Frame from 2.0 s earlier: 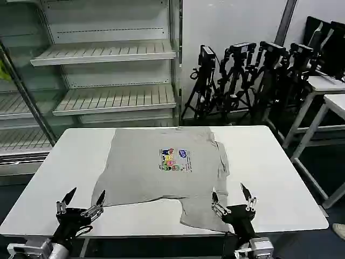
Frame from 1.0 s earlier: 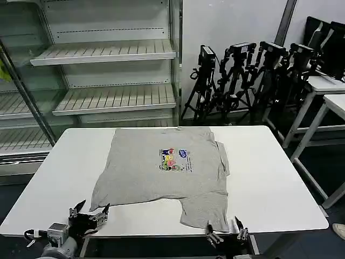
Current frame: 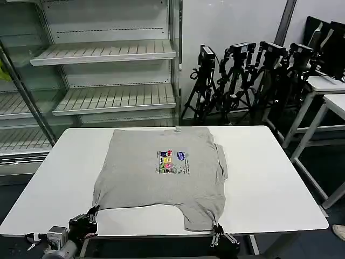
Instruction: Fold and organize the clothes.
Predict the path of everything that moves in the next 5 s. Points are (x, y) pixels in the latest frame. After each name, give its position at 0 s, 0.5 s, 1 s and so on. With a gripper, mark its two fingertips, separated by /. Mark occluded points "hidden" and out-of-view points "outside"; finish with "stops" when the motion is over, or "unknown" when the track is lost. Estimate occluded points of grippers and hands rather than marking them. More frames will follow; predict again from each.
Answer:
gray printed t-shirt: (165, 175) (167, 173) (168, 169) (167, 165) (166, 162) (166, 161) (166, 161) (166, 162) (167, 163) (170, 172) (175, 184)
robot's left gripper: (98, 204)/(98, 204) (94, 200)/(94, 200) (94, 192)/(94, 192) (101, 182)/(101, 182) (104, 173)/(104, 173) (94, 170)/(114, 173) (94, 176)/(114, 178) (105, 182)/(105, 182) (107, 185)/(107, 185) (106, 191)/(107, 191) (93, 207)/(114, 208)
robot's right gripper: (216, 219)/(216, 219) (227, 210)/(227, 210) (234, 187)/(234, 187) (226, 171)/(226, 171) (218, 160)/(218, 160) (205, 161)/(223, 157) (208, 170)/(226, 166) (220, 178)/(220, 178) (220, 182)/(220, 182) (228, 188)/(228, 188) (231, 205)/(253, 202)

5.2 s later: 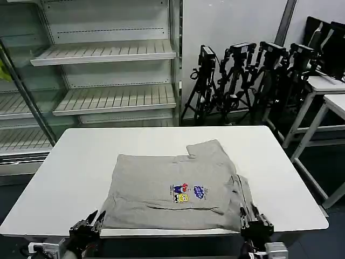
gray printed t-shirt: (177, 189) (177, 189) (177, 189) (176, 189) (174, 189) (171, 188) (170, 187) (169, 187) (169, 193) (170, 197) (171, 199)
robot's left gripper: (91, 210)/(112, 211) (89, 191)/(111, 192) (99, 164)/(117, 165) (110, 150)/(127, 152) (123, 153)/(123, 153) (123, 155)/(123, 155) (121, 153)/(121, 153) (115, 149)/(115, 149) (114, 161)/(114, 161) (114, 176)/(115, 177) (103, 181)/(121, 185)
robot's right gripper: (236, 201)/(259, 198) (233, 173)/(255, 171) (221, 146)/(240, 144) (217, 135)/(233, 134) (217, 139)/(217, 139) (210, 141)/(210, 141) (209, 132)/(209, 132) (214, 129)/(214, 129) (220, 144)/(220, 144) (225, 165)/(225, 165) (217, 177)/(236, 177)

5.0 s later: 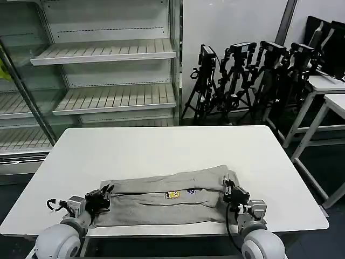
gray printed t-shirt: (171, 199) (171, 199) (171, 199) (171, 199) (154, 198) (133, 197) (136, 196) (156, 195) stops
robot's left gripper: (103, 181)/(121, 185) (99, 181)/(118, 184) (104, 189)/(104, 189) (107, 194)/(107, 193) (105, 195)/(105, 194) (63, 183)/(63, 183) (86, 171)/(87, 171) (138, 172)/(138, 171) (157, 177)/(165, 166) (147, 171)/(157, 162) (112, 182)/(126, 175)
robot's right gripper: (217, 177)/(236, 177) (225, 175)/(246, 175) (236, 179)/(259, 180) (240, 184)/(263, 186) (242, 183)/(267, 186) (241, 181)/(265, 184) (242, 183)/(266, 185) (238, 185)/(261, 186) (235, 185)/(258, 187) (231, 184)/(254, 186) (228, 186)/(250, 187)

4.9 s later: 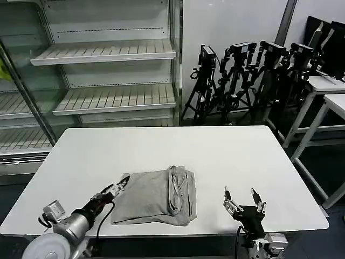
gray printed t-shirt: (156, 196) (156, 196) (156, 196) (157, 197) (158, 197) (136, 197) (92, 192) (104, 187) (133, 188) (162, 189) (180, 190)
robot's left gripper: (117, 180)/(130, 173) (109, 189)/(122, 182) (118, 194)/(130, 186) (131, 191)/(131, 191) (132, 192)/(132, 192) (119, 186)/(119, 186) (57, 173)/(57, 173) (100, 167)/(100, 166) (171, 168)/(171, 168) (205, 178)/(206, 178) (211, 181)/(228, 181)

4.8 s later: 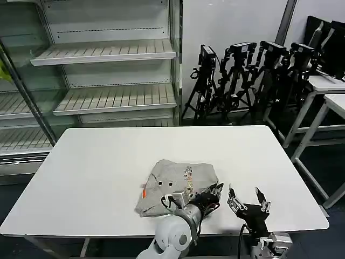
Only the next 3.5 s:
robot's left gripper: (210, 183)/(227, 182) (207, 175)/(224, 175) (151, 162)/(170, 162) (107, 168)/(130, 167) (92, 172)/(118, 171) (88, 175)/(115, 174) (89, 175)/(116, 174) (94, 177)/(121, 177)
robot's right gripper: (232, 183)/(254, 185) (234, 179)/(257, 181) (234, 176)/(258, 176) (229, 174)/(254, 173) (224, 174)/(249, 173) (222, 173)/(246, 171) (221, 171)/(245, 170) (223, 170)/(248, 168)

